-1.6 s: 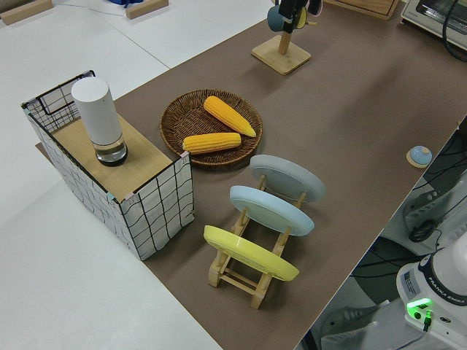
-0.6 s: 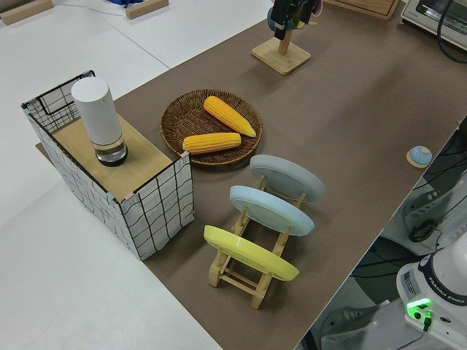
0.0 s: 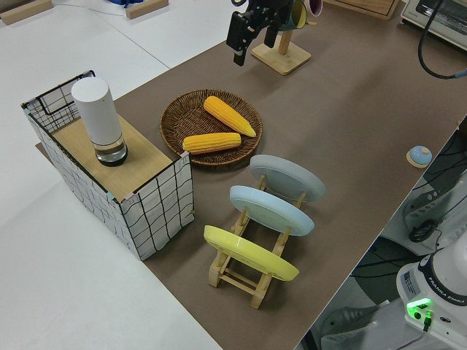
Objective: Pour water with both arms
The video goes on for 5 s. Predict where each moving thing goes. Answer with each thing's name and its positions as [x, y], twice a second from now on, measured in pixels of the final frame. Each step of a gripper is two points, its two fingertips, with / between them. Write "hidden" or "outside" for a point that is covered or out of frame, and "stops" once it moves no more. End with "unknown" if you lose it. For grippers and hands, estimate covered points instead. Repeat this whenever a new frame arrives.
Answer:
robot's left gripper: [268, 47]/[240, 63] [222, 84]/[185, 102] [180, 114]/[137, 135] [142, 116]/[101, 138] [124, 113]/[85, 137] [122, 111]/[84, 136] [120, 114]/[82, 138] [119, 115]/[82, 139] [116, 117]/[84, 138] [112, 119]/[87, 136] [112, 119]/[87, 135]

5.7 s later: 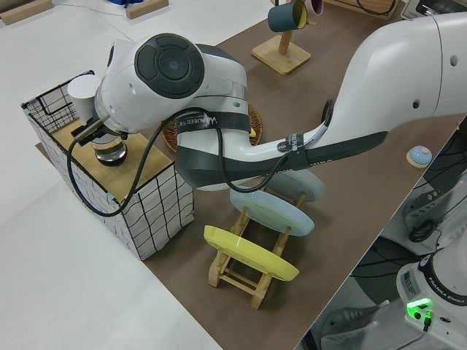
white and clear water bottle: [98, 120] [98, 120] [97, 117] [96, 113] [95, 104] [94, 94] [93, 81] [104, 68] [122, 55] [140, 42] [177, 40]
robot's left gripper: [112, 119]/[87, 136] [112, 119]/[87, 136] [112, 118]/[87, 135] [111, 112]/[85, 128] [109, 94]/[82, 109] [110, 95]/[82, 110] [109, 85]/[80, 100] [115, 72]/[85, 86] [126, 58]/[98, 73] [152, 41]/[125, 55] [188, 39]/[164, 53]

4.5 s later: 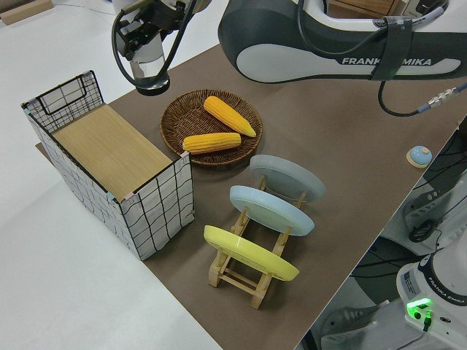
white and clear water bottle: [142, 41] [179, 39] [212, 42] [243, 45] [270, 44] [289, 40] [294, 42] [300, 48] [305, 68] [307, 72] [309, 76]
pink mug: hidden hidden hidden [361, 9] [355, 15] [343, 31] [334, 56] [324, 80] [313, 101] [310, 109] [307, 117]
robot's left gripper: [154, 41]/[127, 55] [191, 39]/[168, 53] [233, 37]/[213, 51] [260, 48]/[243, 62] [273, 49]/[257, 63] [298, 43]/[284, 56] [303, 42]/[289, 55] [305, 51]/[292, 64] [312, 74]/[299, 86] [316, 78]/[303, 91] [315, 78]/[302, 90]
robot's right gripper: outside outside outside outside [373, 3]/[372, 3] [359, 25]/[358, 24] [347, 51]/[346, 51] [338, 77]/[337, 76] [330, 103]/[329, 102] [331, 112]/[320, 110] [341, 98]/[316, 92]

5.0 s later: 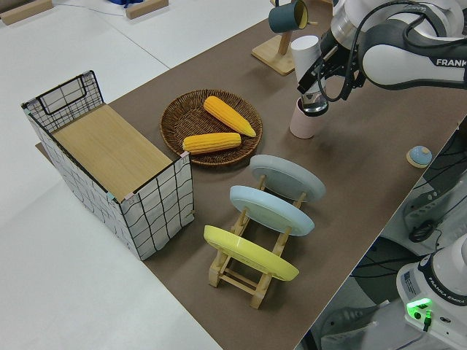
white and clear water bottle: [309, 76] [309, 76] [316, 77] [323, 79] [333, 88] [344, 96] [346, 110] [346, 119] stops
robot's left gripper: [315, 78]/[302, 90] [315, 77]/[303, 91] [316, 77]/[304, 91] [327, 82]/[315, 93] [338, 90]/[325, 102] [349, 98]/[336, 109] [354, 110]/[341, 121] [349, 121]/[337, 131] [348, 121]/[336, 130] [350, 121]/[337, 130] [350, 116]/[337, 126]
robot's right gripper: [341, 98]/[316, 92] [354, 78]/[331, 79] [373, 24]/[358, 33] outside outside outside outside outside stops

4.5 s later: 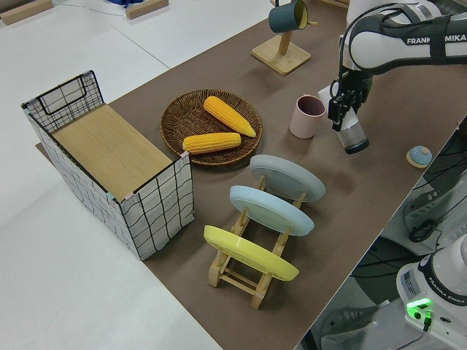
white and clear water bottle: [343, 118] [344, 117] [344, 115] [345, 114] [347, 113] [348, 113] stops
robot's left gripper: [350, 120]/[337, 130] [350, 116]/[338, 125] [352, 115]/[339, 125] [352, 116]/[340, 125] [354, 115]/[342, 125] [355, 115]/[343, 124] [356, 114]/[344, 124] stops

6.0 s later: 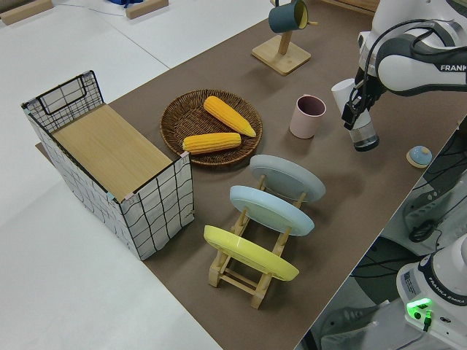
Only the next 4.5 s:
white and clear water bottle: [355, 115] [340, 116] [309, 87] [277, 57] [242, 32] [188, 41] [134, 50] [115, 74] [105, 95] [103, 104]
robot's left gripper: [360, 117]/[348, 128] [344, 118]/[335, 130] [317, 99]/[309, 113] [288, 65]/[280, 80] [241, 32]/[229, 47] [190, 39]/[171, 57] [146, 52]/[124, 71] [125, 74]/[101, 93] [117, 94]/[91, 111] [116, 115]/[89, 131]

